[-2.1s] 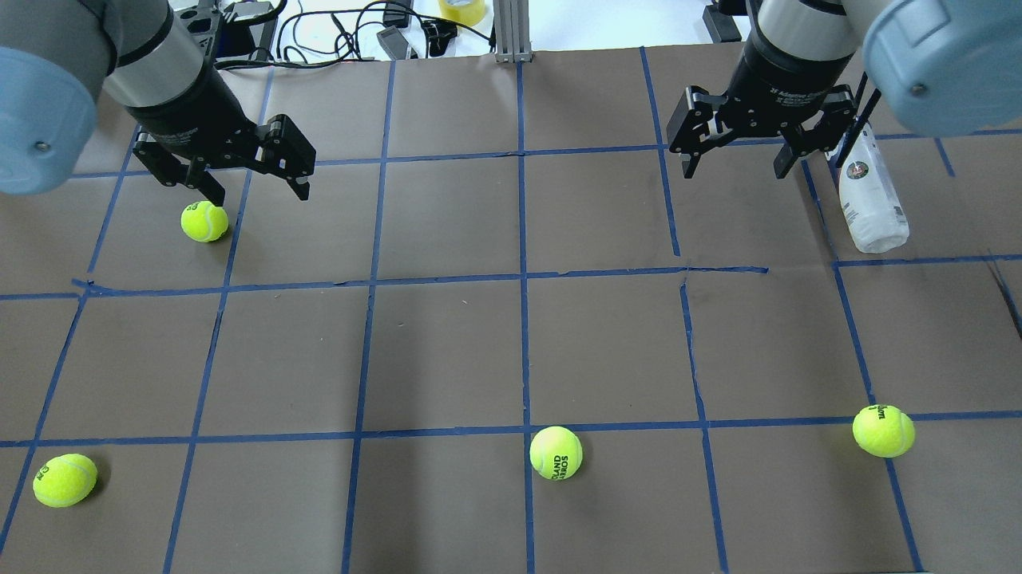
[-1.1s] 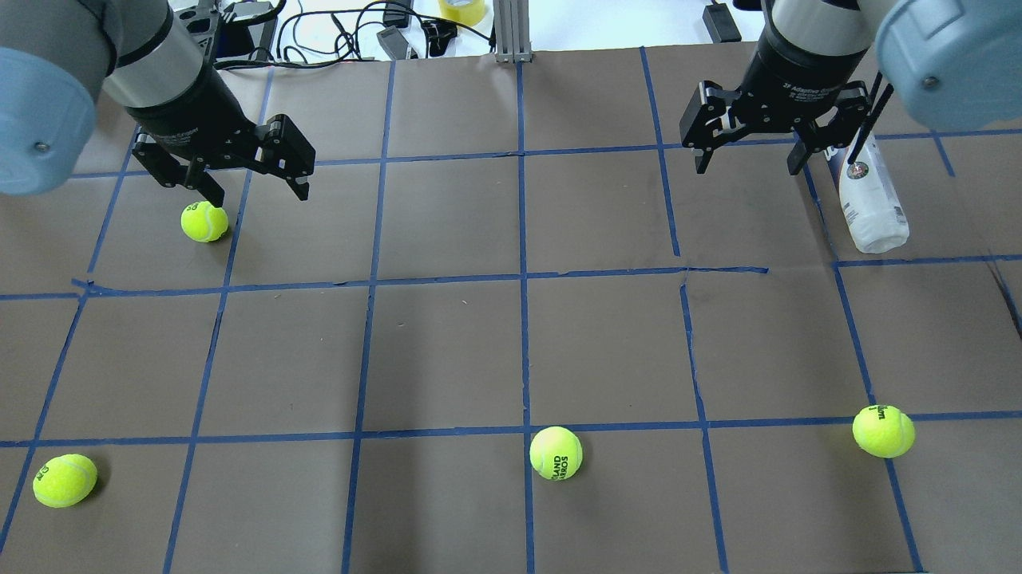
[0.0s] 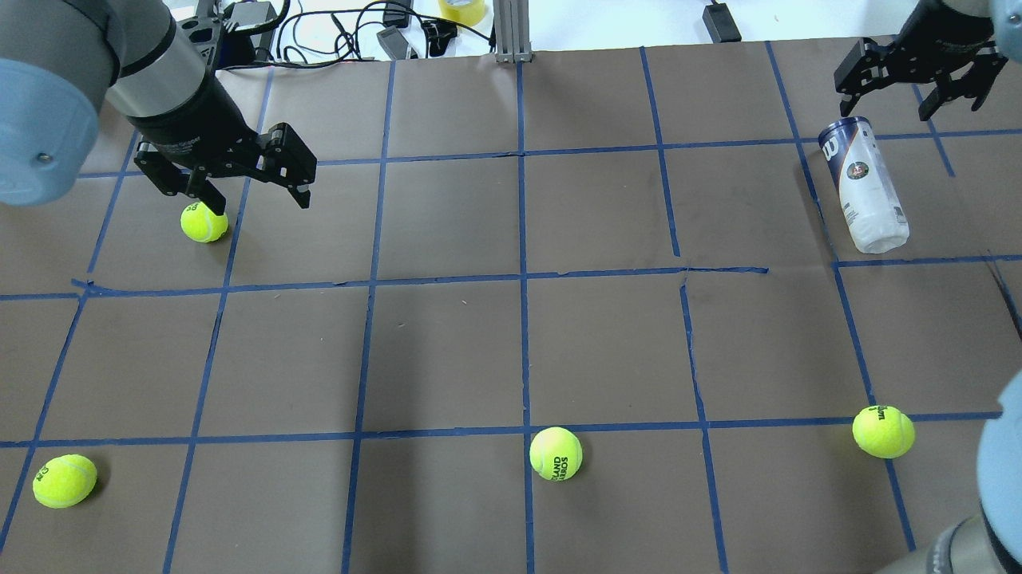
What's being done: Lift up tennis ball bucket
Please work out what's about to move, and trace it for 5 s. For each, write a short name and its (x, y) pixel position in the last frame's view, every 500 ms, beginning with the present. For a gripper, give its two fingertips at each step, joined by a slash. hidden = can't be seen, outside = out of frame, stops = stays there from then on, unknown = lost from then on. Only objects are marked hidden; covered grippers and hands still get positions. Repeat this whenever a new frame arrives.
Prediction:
white and blue tennis ball can: (864, 185) (864, 185) (864, 185) (864, 185) (864, 185) (864, 185) (864, 185) (866, 180) (844, 165) (766, 147) (646, 154)
robot's right gripper: (847, 110)/(921, 114) (864, 127)/(929, 130) (851, 158)/(909, 160) (839, 177)/(894, 180) (834, 189)/(889, 192) (833, 192)/(885, 194) (830, 194)/(883, 197) (837, 191)/(880, 193) (829, 176)/(862, 173) (749, 162)/(776, 150) (629, 160)/(648, 138)

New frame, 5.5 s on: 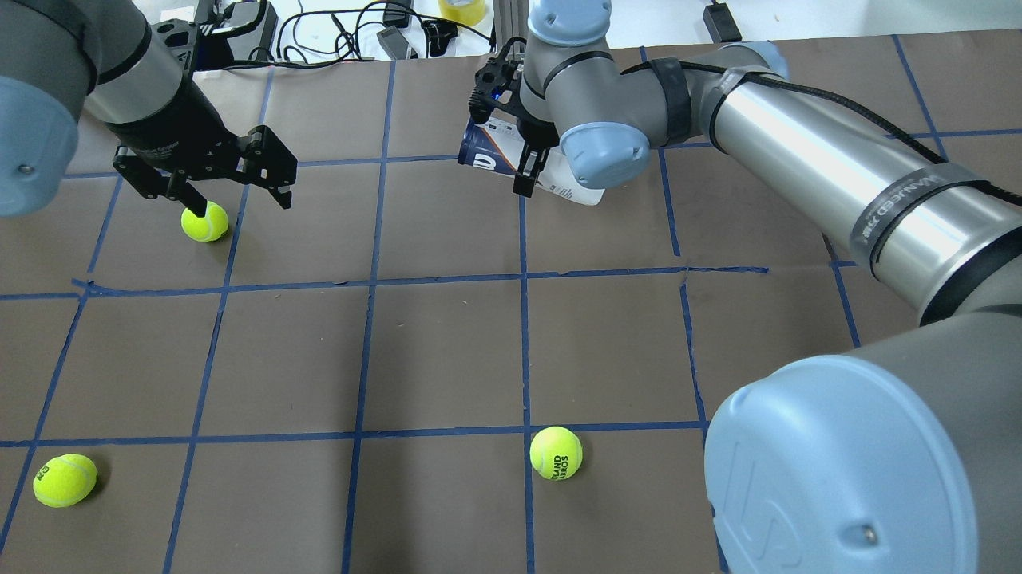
white and blue tennis ball can: (532, 161) (488, 192) (460, 221) (454, 230) (452, 234) (450, 238) stops
robot's left gripper: (210, 211)/(287, 203) (201, 211)/(279, 202) (201, 211)/(278, 202) (200, 211)/(278, 202) (201, 211)/(278, 202) (201, 212)/(279, 203) (201, 212)/(279, 203) (203, 211)/(280, 202) (209, 211)/(285, 201) (262, 203)/(326, 192) (318, 196)/(371, 182)
robot's right gripper: (529, 184)/(541, 155) (486, 218)/(491, 185) (463, 244)/(465, 210) (450, 261)/(452, 226) (455, 261)/(458, 225) (458, 263)/(463, 221) (456, 261)/(465, 211) (494, 232)/(509, 182) (597, 187)/(622, 138) (706, 160)/(749, 107) (716, 127)/(790, 89)

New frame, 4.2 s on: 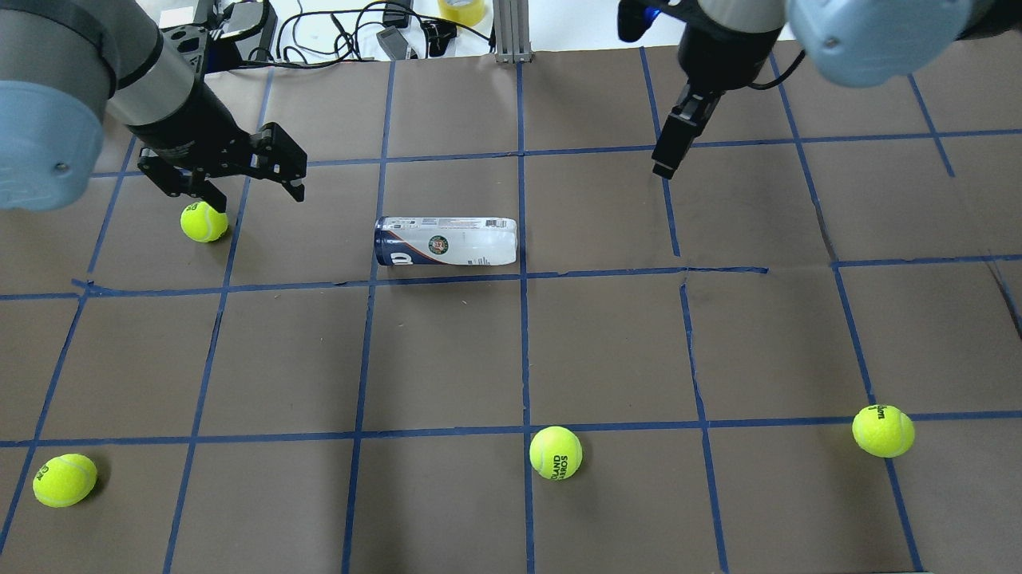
white and blue tennis ball can: (447, 241) (447, 241) (447, 241) (447, 241) (447, 241) (446, 241) (436, 234) (418, 210) (396, 192) (382, 182) (393, 175)
robot's left gripper: (227, 207)/(299, 196) (290, 200)/(349, 188) (335, 199)/(383, 184) (355, 212)/(396, 198) (369, 226)/(407, 211) (381, 241)/(417, 225) (396, 238)/(411, 231) (390, 199)/(390, 199) (378, 167)/(378, 167) (381, 152)/(381, 152) (406, 150)/(406, 150)
robot's right gripper: (662, 173)/(695, 122) (713, 147)/(774, 101) (718, 108)/(799, 76) (711, 96)/(799, 77) (713, 109)/(802, 93) (709, 109)/(800, 102) stops

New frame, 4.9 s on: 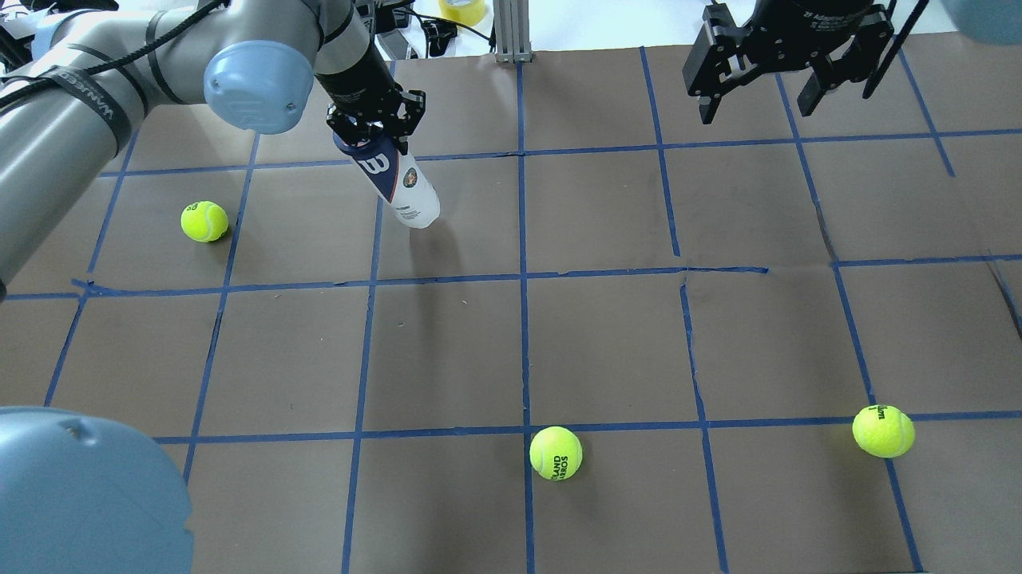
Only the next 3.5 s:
robot's left gripper: (402, 150)/(402, 150) (415, 151)/(415, 151) (396, 149)/(436, 142) (372, 135)/(435, 124) (312, 103)/(384, 93) (221, 117)/(298, 112) (193, 151)/(271, 144) (192, 161)/(270, 154)

